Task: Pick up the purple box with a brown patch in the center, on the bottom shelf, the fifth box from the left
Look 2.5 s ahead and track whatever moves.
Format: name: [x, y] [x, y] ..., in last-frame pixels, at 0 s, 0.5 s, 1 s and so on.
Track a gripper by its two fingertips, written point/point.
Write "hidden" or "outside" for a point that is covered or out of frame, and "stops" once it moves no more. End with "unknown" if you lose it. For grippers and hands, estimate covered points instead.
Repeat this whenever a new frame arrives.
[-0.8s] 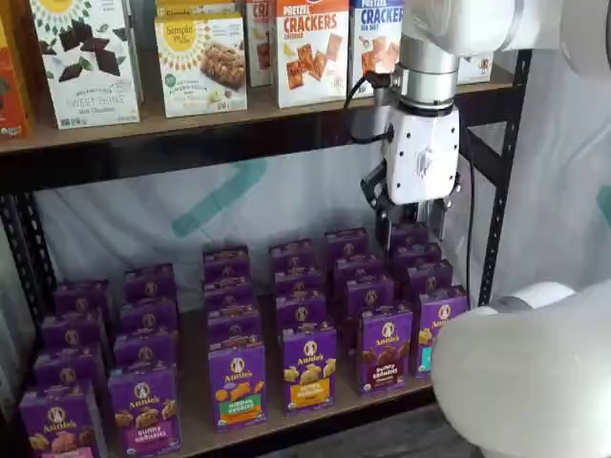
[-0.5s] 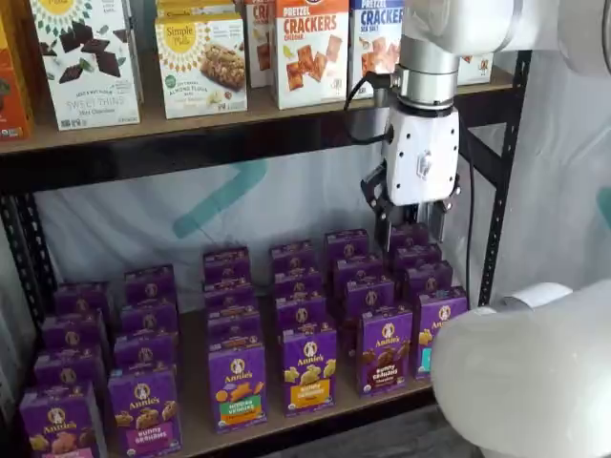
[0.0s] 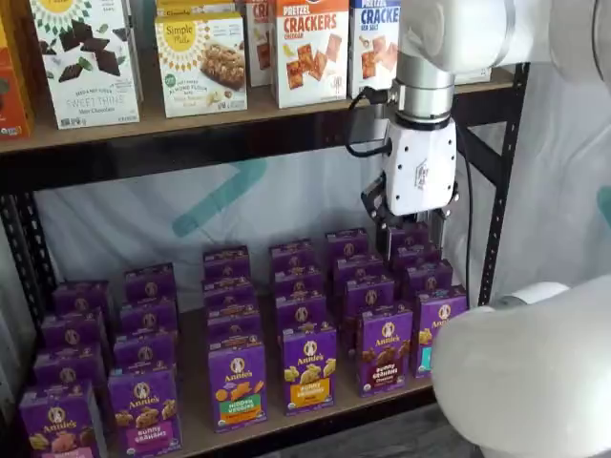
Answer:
white robot gripper with black fingers: [387, 261]/[439, 250] [380, 283]/[432, 272] [377, 308]/[425, 297] [374, 332]/[419, 322] [377, 347]/[420, 336] [378, 357]/[418, 345]

